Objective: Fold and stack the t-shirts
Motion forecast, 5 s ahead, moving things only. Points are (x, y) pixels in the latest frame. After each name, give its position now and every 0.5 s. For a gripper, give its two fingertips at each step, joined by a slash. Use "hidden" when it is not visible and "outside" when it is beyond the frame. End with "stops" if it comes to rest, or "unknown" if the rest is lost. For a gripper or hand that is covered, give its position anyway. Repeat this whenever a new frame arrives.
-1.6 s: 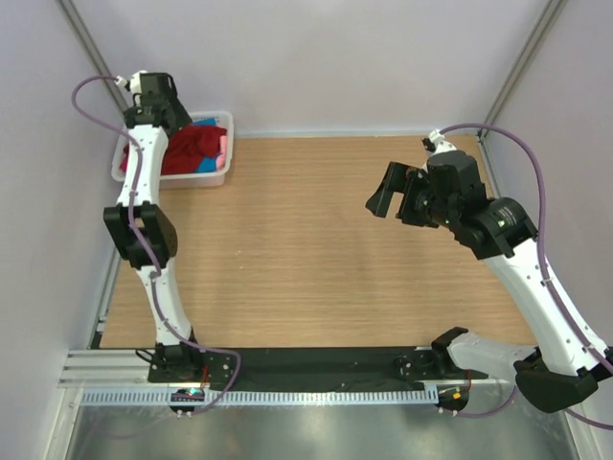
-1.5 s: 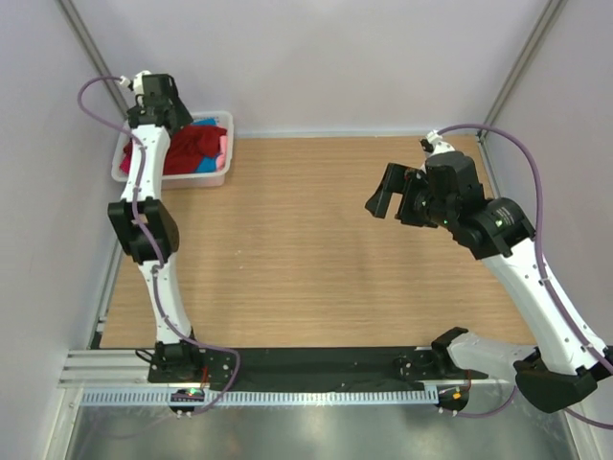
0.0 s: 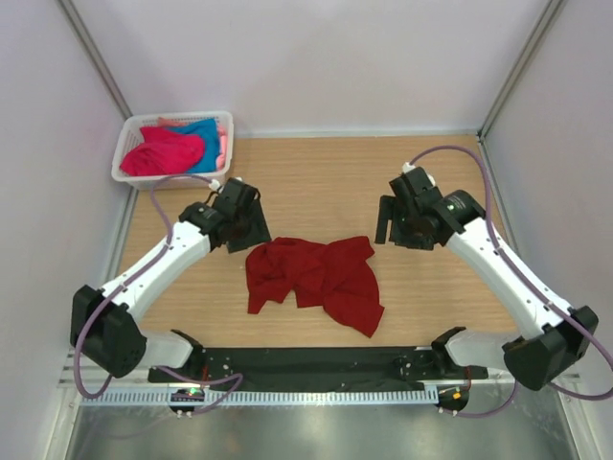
dark red t-shirt: (316, 279) (316, 279) (316, 279) (316, 279) (317, 278) (319, 276) (315, 242) (314, 252) (319, 283) stops
robot's left gripper: (249, 246)/(268, 239) (249, 291)/(271, 285) (269, 268)/(269, 268) (271, 279)/(283, 279) (278, 300)/(290, 304) (286, 289)/(286, 289) (223, 176)/(223, 176) (206, 233)/(206, 233) (223, 283)/(223, 283) (233, 281)/(233, 281) (241, 277)/(241, 277)
robot's right gripper: (379, 241)/(408, 245) (357, 286)/(379, 288) (368, 306)/(383, 307) (377, 299)/(377, 299) (377, 293)/(377, 293) (381, 289)/(381, 289) (426, 165)/(426, 165) (451, 232)/(451, 232) (412, 268)/(429, 273) (330, 224)/(343, 223) (310, 224)/(320, 222)

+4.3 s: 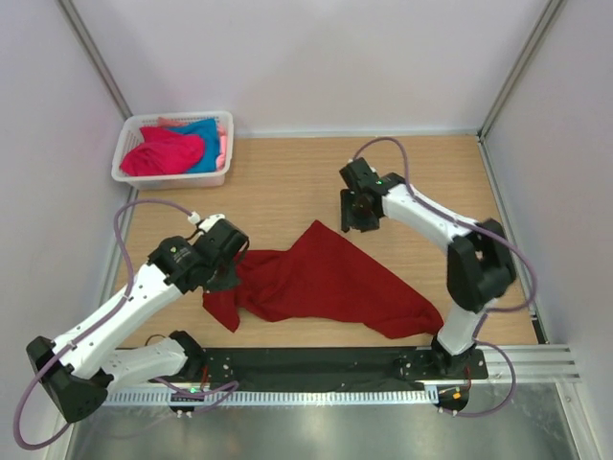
dark red t-shirt: (320, 287) (320, 287) (323, 272) (332, 197) (353, 251) (362, 274) stops
robot's left gripper: (230, 283)/(230, 283) (240, 278)/(240, 278) (240, 254)/(240, 254) (217, 174)/(217, 174) (240, 231)/(240, 231) (275, 240)/(281, 241) (275, 253)/(286, 258) (279, 284)/(289, 292) (286, 290)/(295, 299) (286, 289)/(292, 296) (286, 285)/(286, 285)
robot's right gripper: (346, 230)/(361, 230) (312, 223)/(324, 221) (325, 220)/(325, 220) (467, 106)/(467, 106) (495, 183)/(495, 183) (448, 209)/(448, 209) (435, 204)/(435, 204) (432, 212)/(432, 212) (432, 210)/(432, 210) (434, 209)/(434, 209) (438, 207)/(438, 207)

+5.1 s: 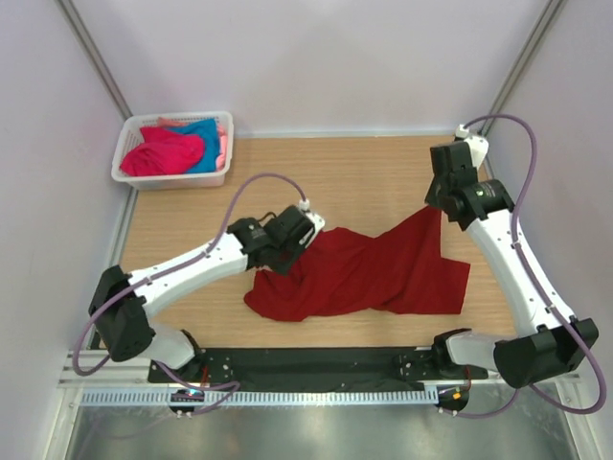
dark red t-shirt: (367, 271) (370, 256) (361, 265) (361, 265) (362, 262) (366, 234) (360, 196) (403, 244) (323, 213) (321, 169) (348, 198)
robot's left gripper: (283, 263)/(283, 263) (275, 219)/(283, 224) (296, 281)/(308, 292) (298, 285)/(312, 297) (300, 290)/(305, 293) (291, 164)/(291, 164) (182, 144)/(182, 144) (241, 120)/(241, 120) (216, 59)/(216, 59) (207, 91)/(207, 91) (94, 113)/(94, 113)
robot's right gripper: (441, 197)/(441, 197) (460, 158)/(460, 158) (444, 210)/(444, 210) (443, 204)/(443, 204) (443, 204)/(443, 204) (485, 127)/(485, 127) (588, 149)/(588, 149) (598, 142)/(598, 142) (469, 98)/(469, 98) (495, 95)/(495, 95) (611, 152)/(611, 152)

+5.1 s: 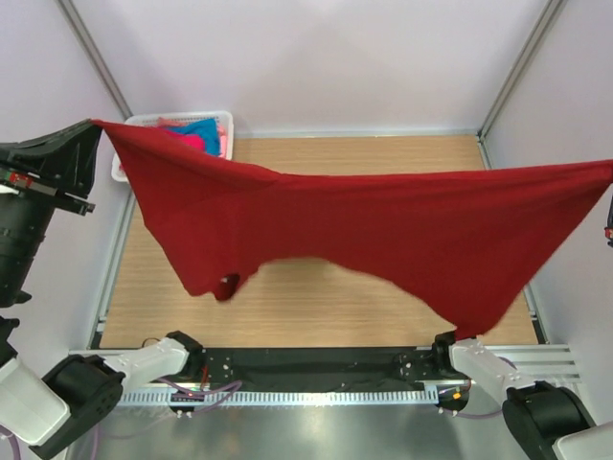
dark red t-shirt: (359, 218) (360, 247) (357, 228) (356, 193) (357, 185) (356, 171) (354, 198) (364, 238) (348, 248) (340, 222) (340, 229)
robot's left gripper: (102, 116)/(102, 116) (222, 107)/(222, 107) (276, 101)/(276, 101) (269, 89)/(269, 89) (268, 108)/(268, 108) (226, 42)/(226, 42) (119, 64)/(119, 64) (213, 45)/(213, 45) (256, 107)/(256, 107) (260, 103)/(260, 103) (254, 142)/(254, 142)
robot's right gripper: outside (532, 145)/(532, 145) (466, 133)/(466, 133) (456, 126)/(456, 126) (458, 121)/(458, 121) (541, 66)/(541, 66) outside (583, 93)/(583, 93) (461, 147)/(461, 147) (433, 130)/(433, 130) (442, 143)/(442, 143)

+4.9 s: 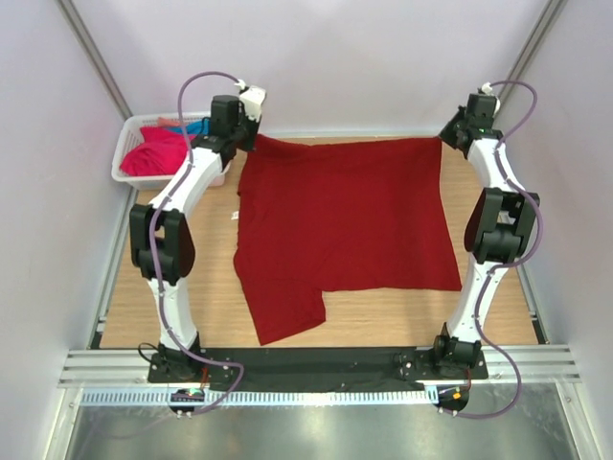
dark red t-shirt: (340, 224) (340, 242) (340, 247) stops
robot's left gripper: (254, 136)/(254, 136) (251, 169)/(251, 169) (257, 230)/(257, 230) (244, 228)/(261, 232) (264, 201)/(278, 201) (284, 205)/(297, 207) (282, 211)/(295, 214) (286, 217)/(290, 218) (301, 229)/(302, 229) (287, 235)/(300, 239) (249, 226)/(265, 225)
robot's right gripper: (441, 136)/(441, 136) (441, 172)/(441, 172) (447, 203)/(447, 203) (453, 200)/(459, 203) (392, 195)/(398, 198) (353, 200)/(359, 202) (364, 197)/(370, 199) (367, 194)/(373, 196) (387, 204)/(392, 206) (428, 207)/(435, 210) (446, 208)/(454, 213)

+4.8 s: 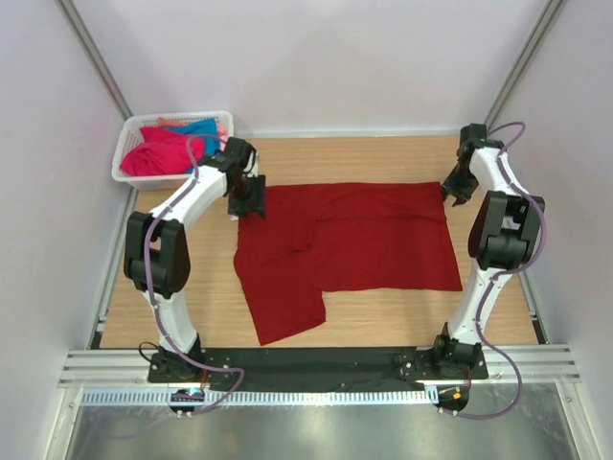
dark red t-shirt: (340, 247) (340, 247) (344, 243) (346, 242) (348, 241) (348, 241) (348, 240) (348, 240) (348, 240) (348, 238) (347, 234)
robot's left gripper: (249, 218)/(265, 217) (252, 233)/(262, 232) (255, 232)/(255, 232) (249, 181)/(264, 180) (258, 179)/(273, 177) (262, 173)/(262, 173) (254, 170)/(254, 170) (249, 167)/(258, 164) (264, 166)/(276, 167) (258, 178)/(260, 178) (251, 165)/(255, 164)
robot's right gripper: (446, 201)/(453, 205) (443, 210)/(450, 213) (450, 203)/(450, 203) (454, 203)/(459, 206) (448, 191)/(456, 195) (445, 181)/(452, 186) (448, 180)/(448, 180) stops

